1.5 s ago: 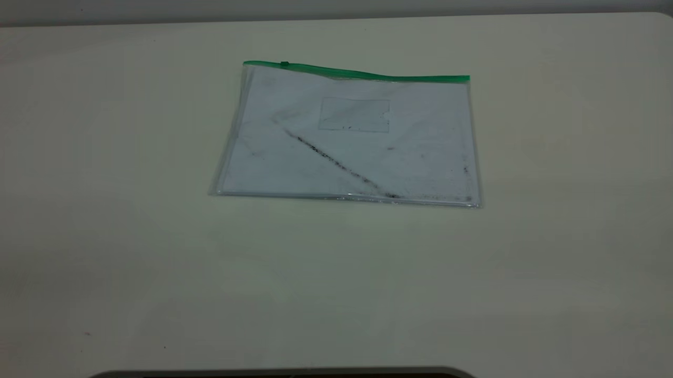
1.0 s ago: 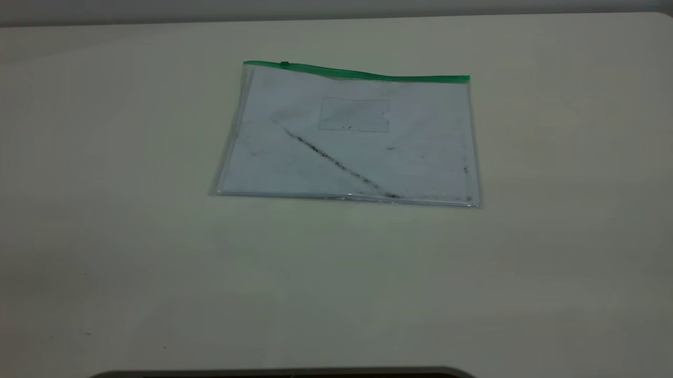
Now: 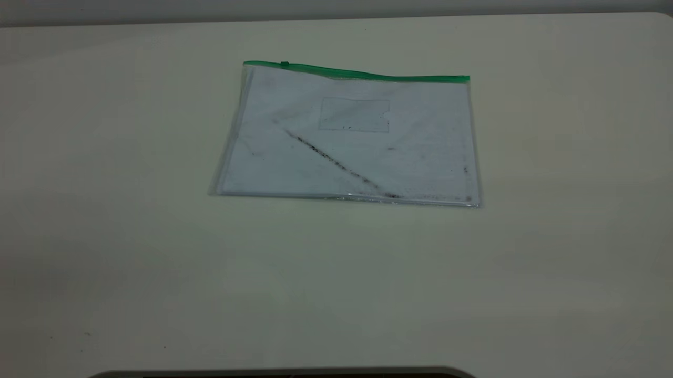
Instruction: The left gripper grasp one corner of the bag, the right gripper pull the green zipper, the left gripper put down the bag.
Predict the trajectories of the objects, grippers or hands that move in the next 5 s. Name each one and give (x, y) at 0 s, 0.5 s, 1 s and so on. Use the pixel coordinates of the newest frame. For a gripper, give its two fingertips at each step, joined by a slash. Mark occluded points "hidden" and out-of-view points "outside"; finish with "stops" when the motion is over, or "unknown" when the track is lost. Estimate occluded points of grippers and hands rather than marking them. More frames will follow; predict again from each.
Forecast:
clear plastic bag with green zipper: (352, 135) (352, 135) (352, 135) (352, 135) (352, 135) (352, 135) (352, 134) (357, 132) (375, 131) (391, 129) (383, 123)
robot's left gripper: outside outside outside (39, 17)/(82, 19) (186, 34)/(211, 30) (228, 78)/(249, 71) (261, 94)/(280, 90) (273, 82)/(275, 81) (312, 33)/(313, 34) (351, 30)/(351, 32) (348, 27)/(348, 29)

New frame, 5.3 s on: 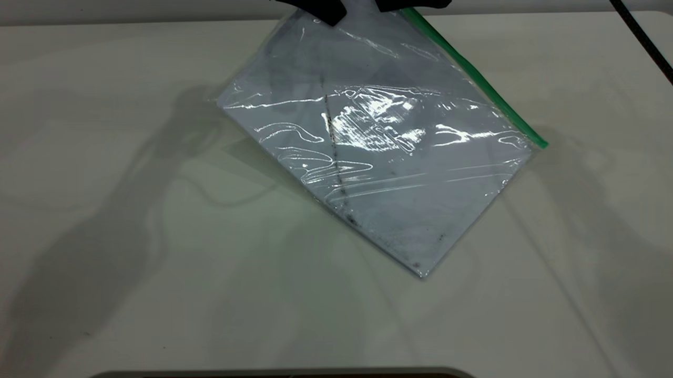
clear plastic bag with green zipper: (381, 119) (379, 116) (377, 114) (362, 99) (348, 85) (335, 49) (329, 17) (317, 16) (302, 31) (344, 123) (358, 155)
robot's left gripper: (346, 18)/(345, 20) (344, 16)/(344, 18) (344, 16)/(344, 18) (347, 0)/(347, 2) outside outside outside outside outside (319, 19)/(323, 21) outside
robot's right gripper: outside outside outside outside outside (420, 20)/(421, 19) (455, 59)/(456, 58) (469, 72)/(470, 72) (473, 4)/outside outside outside

